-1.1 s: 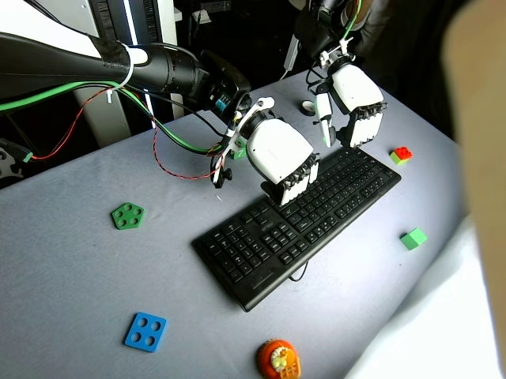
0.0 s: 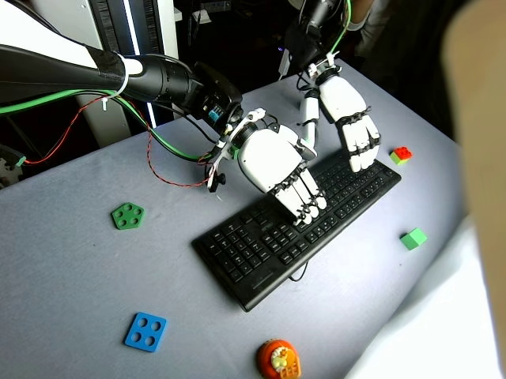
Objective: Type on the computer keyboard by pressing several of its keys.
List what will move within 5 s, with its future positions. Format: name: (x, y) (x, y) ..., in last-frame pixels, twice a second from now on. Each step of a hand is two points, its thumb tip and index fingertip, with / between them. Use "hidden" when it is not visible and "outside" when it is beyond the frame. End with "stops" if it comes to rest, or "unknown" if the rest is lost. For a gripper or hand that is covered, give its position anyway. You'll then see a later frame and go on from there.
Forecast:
left white five-fingered robot hand: (313, 157)/(323, 206) (316, 156)/(318, 203) (318, 157)/(318, 202) (318, 157)/(319, 202) (317, 157)/(319, 201) (317, 157)/(318, 200) (318, 161)/(316, 204) (318, 171)/(313, 218) (317, 174)/(312, 224) (313, 176)/(306, 226) (308, 179)/(300, 227)
right white five-fingered robot hand: (309, 152)/(356, 170) (308, 150)/(342, 173) (309, 150)/(349, 176) (310, 150)/(350, 176) (310, 150)/(348, 177) (310, 150)/(348, 178) (313, 154)/(351, 181) (317, 161)/(358, 184) (319, 166)/(366, 182) stops

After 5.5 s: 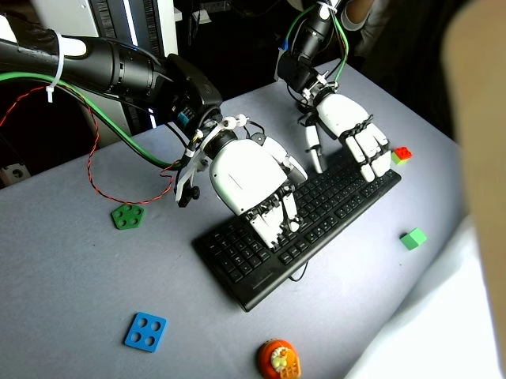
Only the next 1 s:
left white five-fingered robot hand: (304, 182)/(294, 228) (309, 182)/(298, 225) (314, 183)/(303, 222)
right white five-fingered robot hand: (320, 171)/(370, 180) (313, 157)/(358, 168) (306, 142)/(346, 156)

